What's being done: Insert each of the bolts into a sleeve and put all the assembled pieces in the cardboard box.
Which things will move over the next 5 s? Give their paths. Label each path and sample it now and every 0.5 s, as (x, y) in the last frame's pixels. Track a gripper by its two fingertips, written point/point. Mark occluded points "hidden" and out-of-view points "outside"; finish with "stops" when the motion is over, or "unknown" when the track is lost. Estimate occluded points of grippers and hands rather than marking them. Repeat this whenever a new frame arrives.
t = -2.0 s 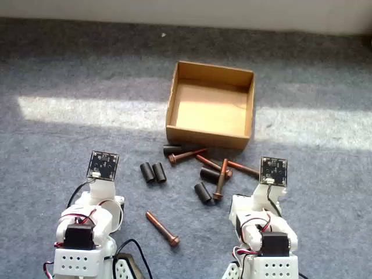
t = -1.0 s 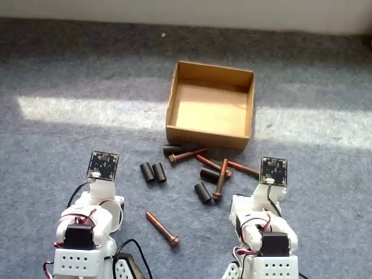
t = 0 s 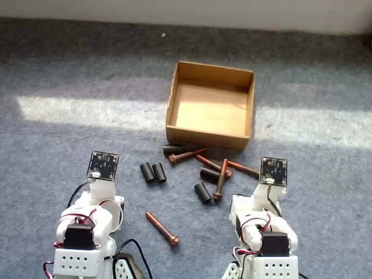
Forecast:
left gripper: (99, 199)/(105, 200) (99, 194)/(105, 195) (99, 189)/(105, 190) (99, 185)/(105, 186) (100, 183)/(106, 184) (100, 181)/(106, 183) (94, 179)/(100, 181) (86, 177)/(92, 177) stops
right gripper: (256, 199)/(262, 199) (257, 199)/(263, 199) (258, 198)/(264, 199) (262, 198)/(267, 199) (273, 175)/(280, 175) (262, 173)/(269, 171) (218, 182)/(229, 177) (198, 189)/(213, 179) (198, 193)/(213, 183) (198, 196)/(213, 186) (198, 196)/(210, 188)

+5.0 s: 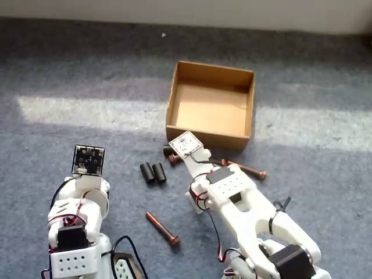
black sleeve: hidden hidden hidden hidden (263, 166) (277, 164) (291, 163) stops
left gripper: (86, 177)/(92, 177) (86, 177)/(92, 177) (88, 174)/(94, 175) (92, 166)/(100, 171) (96, 159)/(106, 166) (124, 185)/(127, 200) (152, 212)/(149, 234) (157, 215)/(151, 234) (162, 218)/(154, 234) (164, 216)/(158, 229) (165, 209)/(161, 220)
right gripper: (198, 196)/(210, 188) (210, 193)/(220, 187) (231, 185)/(242, 181) (244, 175)/(255, 176) (256, 166)/(269, 170) (270, 164)/(282, 169) (284, 162)/(296, 169) stops

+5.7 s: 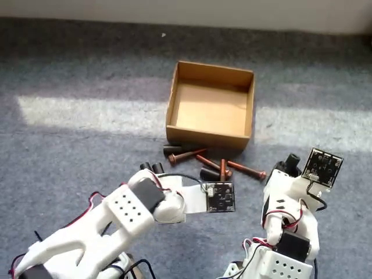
black sleeve: (291, 163) (279, 160) (248, 150) (206, 139) (184, 141) (179, 148) (178, 150) (178, 150) (179, 151) (189, 148) (205, 143)
copper bolt: hidden (177, 162) (161, 146) (138, 121) (145, 120) (159, 127) (163, 129) (167, 136) (173, 144) (186, 145) (203, 142)
left gripper: (167, 199)/(167, 207) (171, 174)/(178, 180) (154, 144)/(166, 145) (126, 117)/(140, 113) (133, 117)/(146, 112) (149, 123)/(162, 120) (153, 125)/(166, 122) (157, 130)/(170, 129) (162, 136)/(175, 137) (153, 142)/(166, 143) (135, 147)/(147, 147)
right gripper: (284, 162)/(296, 168) (272, 160)/(285, 164) (240, 151)/(254, 152) (197, 141)/(212, 137) (176, 144)/(191, 137) (170, 152)/(184, 140) (169, 153)/(183, 141) (169, 154)/(183, 142) (170, 154)/(183, 142) (180, 151)/(193, 140) (196, 144)/(210, 137)

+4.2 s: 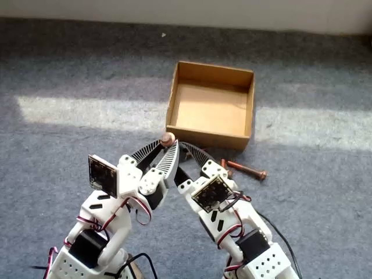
black sleeve: (179, 151) (195, 146) (212, 141) (228, 137) (231, 149) (228, 108) hidden hidden hidden hidden (230, 119)
copper bolt: (176, 148) (193, 144) (210, 140) (228, 137) (231, 149) (228, 110) (228, 109) hidden (230, 120) stops
left gripper: (164, 139)/(177, 141) (146, 144)/(158, 145) (127, 149)/(140, 149) (109, 155)/(121, 153) (98, 159)/(110, 160) (98, 159)/(110, 160) (98, 159)/(110, 160) (97, 159)/(110, 160) (96, 159)/(109, 160) (94, 159)/(106, 160) (85, 160)/(98, 160)
right gripper: (170, 155)/(183, 142) (186, 148)/(200, 139) (203, 141)/(217, 136) (219, 135)/(234, 133) (223, 149)/(237, 148) (221, 113)/(235, 110) (223, 111)/(235, 109) (224, 120)/(236, 117) (224, 117)/(240, 114) (214, 122)/(231, 118) (168, 152)/(183, 145)

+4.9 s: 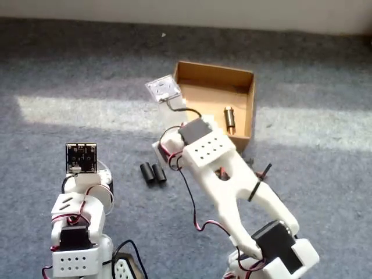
left gripper: (85, 160)/(98, 160) (85, 160)/(98, 160) (85, 160)/(98, 160) (85, 160)/(98, 160) (85, 160)/(98, 160) (85, 160)/(98, 160) (85, 160)/(98, 160) (85, 160)/(98, 160) (87, 157)/(100, 159) (106, 153)/(118, 159) (139, 154)/(150, 163)
right gripper: (171, 148)/(186, 141) (155, 169)/(169, 161) (153, 174)/(167, 166) (153, 176)/(166, 169) (153, 176)/(164, 170) (177, 172)/(187, 167) (205, 167)/(216, 164) (235, 169)/(246, 167) (262, 174)/(274, 176) (280, 171)/(291, 177) (289, 171)/(300, 178)

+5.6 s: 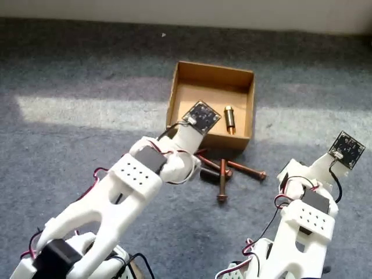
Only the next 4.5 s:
copper bolt: (223, 181) (223, 181) (224, 181) (210, 173) (196, 164) (178, 158) (154, 159) (156, 154) stops
left gripper: (173, 156)/(185, 164) (204, 176)/(218, 180) (216, 179)/(229, 184) (203, 170)/(214, 173) (190, 161)/(200, 162) (174, 154)/(182, 153) (147, 158)/(155, 152) (142, 152)/(154, 146) (135, 150)/(149, 150) (128, 148)/(144, 154)

